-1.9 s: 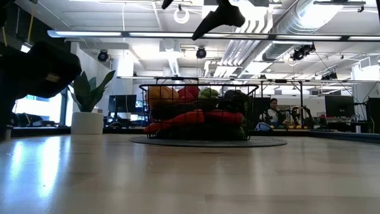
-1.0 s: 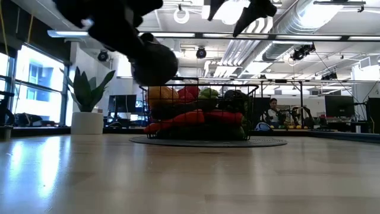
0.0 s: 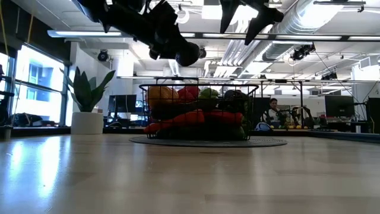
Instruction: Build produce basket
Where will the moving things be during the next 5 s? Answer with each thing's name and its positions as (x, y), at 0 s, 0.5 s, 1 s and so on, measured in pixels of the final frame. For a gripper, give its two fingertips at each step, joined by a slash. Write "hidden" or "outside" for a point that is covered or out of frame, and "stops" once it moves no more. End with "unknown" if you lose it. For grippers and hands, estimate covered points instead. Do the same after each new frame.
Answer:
dark avocado: (186, 53) (187, 66) (186, 70) (188, 68) (188, 69) (185, 73) (186, 72) (198, 95) stops
robot's left gripper: (188, 56)/(195, 53) (190, 70)/(196, 66) (182, 72)/(192, 70) (186, 73)/(195, 67) (187, 75)/(195, 65) (184, 79)/(193, 70) (186, 78)/(193, 69) (184, 75)/(193, 65) (168, 65)/(176, 53) (159, 51)/(165, 36) (155, 56)/(161, 42)
robot's right gripper: (223, 34)/(245, 44) (225, 40)/(247, 48) (227, 41)/(248, 50) (228, 41)/(250, 50) (229, 41)/(250, 50) (228, 41)/(250, 50) (228, 41)/(250, 50) (228, 41)/(250, 50) (226, 40)/(248, 50) (225, 33)/(246, 48) (263, 13)/(275, 35)

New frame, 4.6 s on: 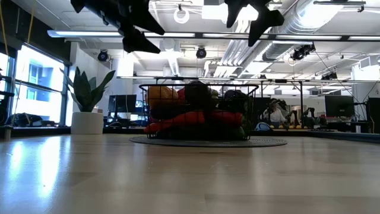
robot's left gripper: (159, 50)/(165, 36) (153, 58)/(159, 44) (154, 54)/(154, 37) (152, 51)/(152, 25) (149, 47)/(148, 18) (149, 47)/(148, 17) (148, 47)/(149, 17) (148, 48)/(149, 17) (157, 33)/outside (137, 15)/outside (112, 22)/outside
robot's right gripper: (229, 29)/(248, 46) (270, 7)/(281, 31) outside/(323, 21) outside outside outside outside outside outside (308, 74)/(309, 89) (219, 43)/(225, 55)

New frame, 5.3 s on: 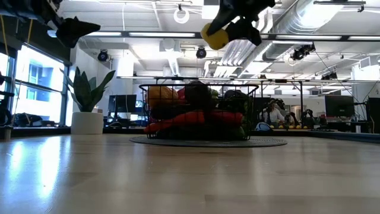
yellow lemon: (215, 36) (214, 58) (216, 74) (217, 90) (218, 103) stops
robot's left gripper: (102, 29)/outside (95, 44)/(80, 18) (97, 55)/(81, 33) (96, 55)/(81, 33) (101, 57)/(86, 34) (104, 60)/(92, 37) stops
robot's right gripper: (208, 36)/(214, 45) (207, 57)/(214, 62) (220, 77)/(229, 81) (224, 83)/(239, 90) (214, 65)/(229, 72) (217, 47)/(227, 53) (254, 16)/(261, 22) (280, 21)/(282, 37) (293, 30)/(288, 48) (302, 51)/(295, 68) (299, 69)/(298, 82)

